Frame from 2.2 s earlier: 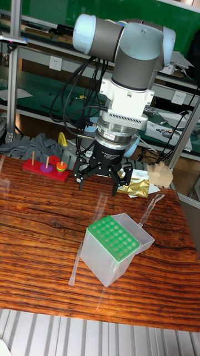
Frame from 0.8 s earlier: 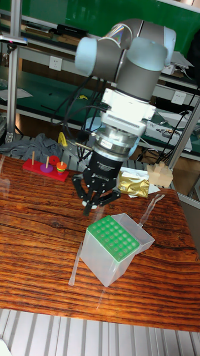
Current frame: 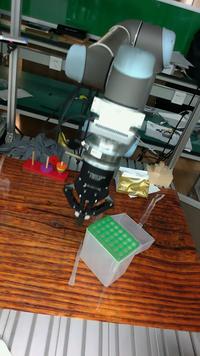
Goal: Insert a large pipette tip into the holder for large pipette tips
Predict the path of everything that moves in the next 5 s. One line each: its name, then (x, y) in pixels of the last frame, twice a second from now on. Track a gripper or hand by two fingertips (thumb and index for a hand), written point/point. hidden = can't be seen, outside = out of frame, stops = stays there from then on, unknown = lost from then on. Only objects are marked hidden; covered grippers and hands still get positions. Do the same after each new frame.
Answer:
large translucent pipette tip: (76, 265) (76, 265) (76, 265) (76, 265) (76, 265) (76, 265) (65, 261) (50, 255) (41, 252) (34, 249) (28, 247)
clear pipette tip holder with green rack: (113, 248) (113, 248) (113, 248) (113, 248) (118, 246) (125, 244) (127, 245) stops
black two-finger gripper: (77, 226)/(80, 226) (76, 234)/(78, 234) (75, 241)/(77, 241) (69, 238)/(72, 239) (65, 233)/(68, 233) (60, 226)/(63, 226) (56, 222)/(59, 222) (54, 218)/(57, 219) stops
human hand: outside outside outside (135, 299)/(101, 279) (130, 280)/(109, 259) (125, 257)/(120, 233) (104, 261)/(93, 241) (77, 267)/(59, 252) (90, 272)/(68, 261) outside outside

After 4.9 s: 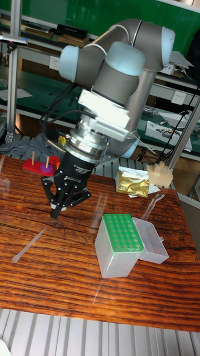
black two-finger gripper: (52, 217)/(55, 218) (60, 215)/(62, 216) (66, 215)/(68, 215) (69, 214)/(71, 214) (72, 210)/(74, 211) (72, 206)/(74, 206) (72, 202)/(74, 203) (72, 201)/(74, 202) (76, 201)/(78, 201) (80, 199)/(82, 199) (84, 192)/(86, 192)

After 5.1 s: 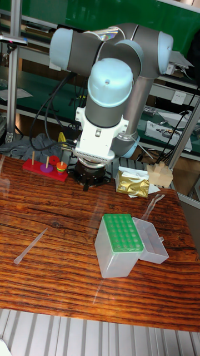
black two-finger gripper: (84, 191)/(87, 191) (96, 190)/(98, 190) (102, 192)/(104, 193) (103, 196)/(106, 197) (105, 198)/(107, 199) (104, 200)/(106, 201) (94, 202)/(96, 203) (83, 204)/(86, 205) (72, 216)/(75, 216) (63, 226)/(66, 227) (55, 236)/(58, 236)

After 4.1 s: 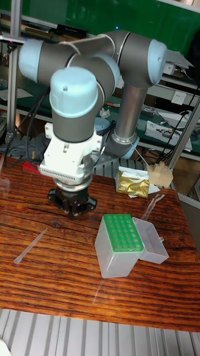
black two-finger gripper: (70, 218)/(72, 219) (62, 228)/(64, 229) (54, 238)/(56, 238) (48, 248)/(51, 249) (51, 258)/(54, 258) (48, 254)/(51, 255) (46, 252)/(49, 253) (47, 250)/(49, 251) (47, 248)/(49, 249) (41, 246)/(43, 247) (35, 245)/(38, 246)

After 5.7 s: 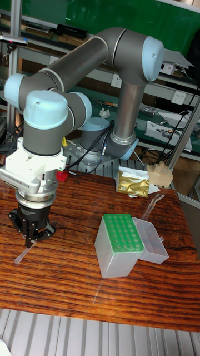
black two-finger gripper: (27, 247)/(29, 248) (24, 246)/(28, 248) (21, 246)/(27, 248) (20, 246)/(27, 249) (20, 248)/(27, 251) (21, 250)/(27, 253) (21, 252)/(26, 255) (20, 254)/(26, 256) (18, 253)/(25, 255) (18, 253)/(25, 256) (19, 255)/(25, 258)

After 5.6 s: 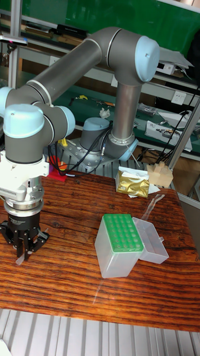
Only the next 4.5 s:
large translucent pipette tip: (32, 248) (31, 248) (31, 247) (32, 247) (34, 247) (37, 245) (42, 240) (47, 236) (53, 230) (59, 224)
black two-finger gripper: (19, 258)/(26, 260) (20, 258)/(27, 260) (20, 258)/(27, 261) (22, 259)/(28, 261) (24, 260)/(30, 262) (28, 257)/(34, 259) (33, 252)/(38, 254) (38, 247)/(43, 249) (44, 241)/(50, 243) (51, 236)/(56, 237)

